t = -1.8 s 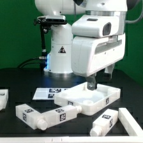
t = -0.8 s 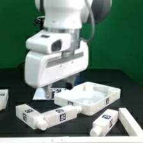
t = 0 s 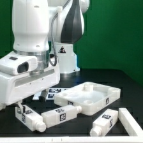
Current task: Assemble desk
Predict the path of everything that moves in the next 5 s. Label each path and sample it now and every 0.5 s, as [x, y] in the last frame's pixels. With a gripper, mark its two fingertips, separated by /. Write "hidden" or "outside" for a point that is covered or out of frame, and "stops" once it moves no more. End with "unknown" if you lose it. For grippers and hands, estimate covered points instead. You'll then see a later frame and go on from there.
white desk leg: [30, 118] [30, 118] [28, 119] [27, 119] [29, 117] [30, 97] [30, 88] [30, 89] [30, 89] [26, 94] [26, 97]
gripper: [24, 112]/[41, 103] [24, 112]/[41, 103] [13, 110]/[32, 101] [11, 119]/[31, 109] [17, 119]/[29, 113] [13, 104]/[22, 102] [22, 89]/[31, 88] [28, 86]/[37, 85] [28, 87]/[37, 86] [21, 95]/[30, 94] [19, 93]/[36, 91]

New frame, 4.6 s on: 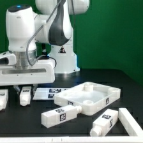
white desk leg: [60, 116] [60, 116] [60, 116] [60, 116] [60, 116] [60, 116] [60, 116] [56, 114] [52, 99] [49, 89] [45, 91]
gripper: [22, 95]/[30, 94] [20, 90]/[38, 88] [34, 84]/[57, 84] [38, 87]/[60, 87] [46, 94]/[68, 99] [44, 102]/[66, 108] [51, 114]/[71, 122] [54, 116]/[63, 119] [47, 104]/[58, 104] [46, 91]/[56, 90] [38, 90]/[48, 89]

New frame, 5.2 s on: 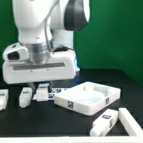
white desk leg: [43, 92] [40, 93] [46, 96] [46, 97] stops
gripper: [36, 93]/[45, 92] [35, 94]/[44, 93] [42, 97]/[51, 97] [41, 98]/[49, 98] [36, 89]/[55, 87] [57, 82]/[79, 82] [63, 88]/[87, 88] [85, 101]/[112, 103] [85, 104]/[113, 106] [91, 123]/[117, 126] [95, 127]/[111, 129]

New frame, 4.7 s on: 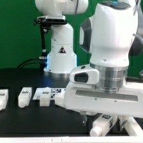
white desk leg: [105, 123] [103, 120] [115, 97] [121, 92] [123, 94] [126, 97] [128, 100] stops
gripper: [90, 126]/[116, 129] [97, 127]/[109, 128] [110, 96]/[121, 97] [116, 95]/[127, 97] [119, 94]/[129, 96] [125, 98]/[134, 100] [124, 102]/[133, 104] [120, 100]/[138, 104] [114, 82]/[136, 84] [107, 81]/[129, 82] [96, 80]/[117, 78]

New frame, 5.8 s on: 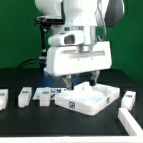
white desk leg: [128, 101] [128, 101] [128, 101] [128, 101] [128, 101] [129, 101] [134, 102] [141, 103] stops
white rectangular desk top: [88, 98] [88, 98] [88, 98] [88, 98] [88, 98] [88, 99] [90, 100] [92, 94] [95, 86] [95, 89] [94, 98]
gripper: [73, 89]/[91, 86] [70, 98]/[89, 93] [71, 99]/[88, 94] [69, 100]/[84, 95] [58, 110]/[72, 104] [63, 110]/[74, 105] [67, 108]/[69, 107] [66, 103]/[68, 103] [65, 89]/[66, 88] [63, 91]/[65, 90] [56, 94]/[58, 94]

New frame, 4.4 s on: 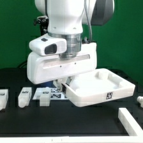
white rectangular desk top: [95, 87] [96, 97] [84, 105] [80, 110] [82, 114] [85, 118] [87, 124] [88, 126] stops
gripper: [63, 91]/[65, 90] [55, 94]/[57, 94] [49, 98]/[51, 98] [39, 104]/[41, 103] [39, 111]/[41, 111] [44, 116]/[46, 116] [44, 124]/[46, 123] [43, 126]/[46, 126] [41, 112]/[60, 112] [56, 98]/[82, 97] [90, 93]/[115, 93]

